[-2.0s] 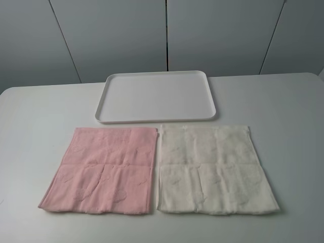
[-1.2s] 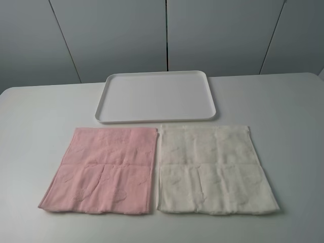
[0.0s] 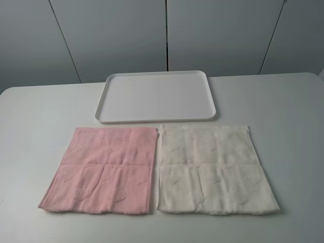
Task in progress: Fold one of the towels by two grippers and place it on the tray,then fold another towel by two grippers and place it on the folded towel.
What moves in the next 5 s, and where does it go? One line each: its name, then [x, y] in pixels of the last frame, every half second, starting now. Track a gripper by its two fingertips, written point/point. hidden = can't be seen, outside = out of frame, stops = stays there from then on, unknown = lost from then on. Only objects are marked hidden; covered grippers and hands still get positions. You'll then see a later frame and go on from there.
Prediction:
left gripper: outside outside [62, 97]/[42, 70] [99, 150]/[114, 136] [124, 196]/[150, 186] [139, 233]/[160, 221] [142, 239]/[162, 227] [143, 240]/[163, 228] stops
right gripper: outside outside [297, 148]/[305, 156] [291, 171]/[297, 141] [289, 184]/[291, 138] [288, 189]/[288, 144] [287, 199]/[283, 153] [289, 210]/[279, 168] [298, 223]/[279, 195] [307, 236]/[279, 223] [313, 242]/[277, 236]

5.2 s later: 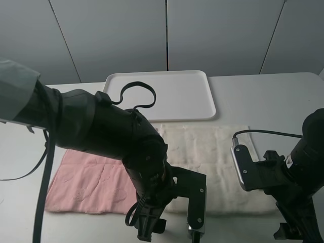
cream towel: [212, 171] [212, 171] [215, 173] [216, 174] [217, 174] [217, 175] [218, 174] [221, 169] [220, 159] [220, 153] [222, 151]
left gripper: [144, 240]/[164, 228] [144, 240]/[164, 228] [145, 240]/[164, 228] [146, 237]/[165, 221] [147, 235]/[166, 214] [149, 232]/[168, 203] [159, 227]/[174, 193] [176, 218]/[182, 181] [187, 186]/[180, 155] [194, 165]/[180, 137] [192, 155]/[183, 132]
right gripper: [314, 242]/[275, 236] [309, 242]/[271, 232] [311, 242]/[269, 223] [310, 242]/[267, 217] [308, 242]/[265, 211] [304, 242]/[264, 209] [294, 241]/[263, 206] [278, 225]/[262, 195] [264, 197]/[267, 170] [255, 174]/[271, 151] [257, 161]/[263, 144]

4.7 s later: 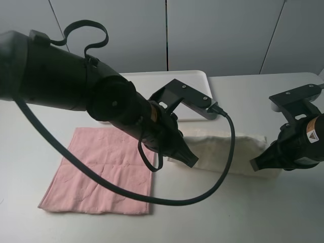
left gripper: [195, 164]/[181, 135] [191, 150]/[185, 131] [186, 134]/[164, 121] [180, 127]/[140, 118] [178, 142]/[148, 136] [175, 146]/[146, 139] stops
right gripper: [253, 167]/[270, 146] [260, 158]/[259, 143] [261, 147]/[273, 137] [257, 139]/[297, 135] [253, 147]/[298, 145] [260, 150]/[304, 150] [260, 150]/[303, 150] [259, 150]/[300, 148] [256, 153]/[296, 151] [252, 155]/[291, 152] [249, 155]/[286, 152]

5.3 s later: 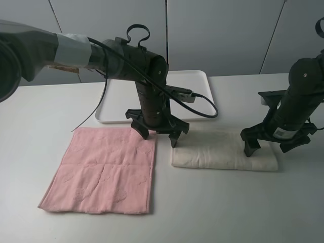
cream towel: [223, 150] [224, 149] [225, 149] [225, 149] [222, 150] [222, 152] [222, 152] [222, 152] [224, 144] [216, 144] [207, 144]
right gripper: [248, 156]/[283, 152] [252, 156]/[271, 153] [255, 155]/[263, 151] [255, 156]/[263, 152] [253, 159]/[262, 154] [252, 160]/[261, 155] [253, 161]/[261, 156] [253, 159]/[261, 154] [253, 139]/[261, 135] [239, 135]/[246, 132] [221, 132]/[228, 130]

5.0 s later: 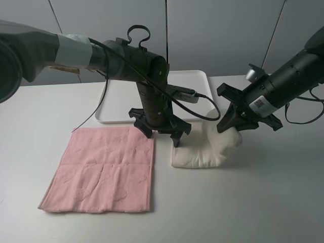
cream towel: [206, 144] [203, 142] [200, 140] [199, 141] [197, 142] [197, 142] [197, 142] [197, 142] [197, 143] [198, 143] [193, 139]
left gripper: [176, 147]/[149, 138] [176, 147]/[149, 138] [176, 146]/[149, 138] [175, 143]/[148, 134] [174, 138]/[146, 129] [169, 119]/[139, 110] [162, 119]/[133, 109] [154, 116]/[126, 108] [153, 116]/[126, 109] [153, 116]/[126, 109] [153, 113]/[125, 106]
right gripper: [219, 132]/[226, 130] [214, 129]/[221, 128] [209, 127]/[215, 126] [200, 123]/[212, 127] [191, 119]/[210, 129] [193, 121]/[219, 131] [205, 120]/[231, 125] [202, 134]/[231, 137] [200, 139]/[224, 141] [206, 142]/[214, 139] [201, 137]/[207, 134]

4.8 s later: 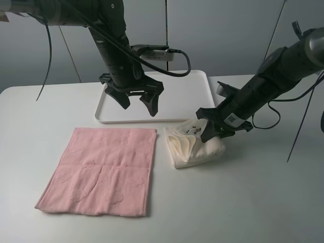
cream towel: [194, 143] [191, 134] [177, 86] [162, 73] [153, 65] [155, 72] [159, 85] [161, 91] stops
left gripper: [153, 116]/[126, 109] [152, 109]/[125, 101] [120, 64]/[91, 61] [110, 57]/[80, 55] [107, 55]/[77, 53] [107, 55]/[77, 53] [107, 55]/[77, 53] [107, 55]/[77, 53] [107, 55]/[77, 53] [106, 59]/[76, 55] [93, 68]/[70, 55]
right gripper: [203, 142]/[210, 139] [198, 130]/[204, 128] [181, 79]/[187, 77] [167, 66]/[172, 66] [159, 58]/[164, 60] [160, 68]/[165, 69] [165, 82]/[169, 82] [163, 84]/[180, 91] [160, 81]/[182, 91] [182, 67]/[206, 64] [198, 48]/[223, 41]

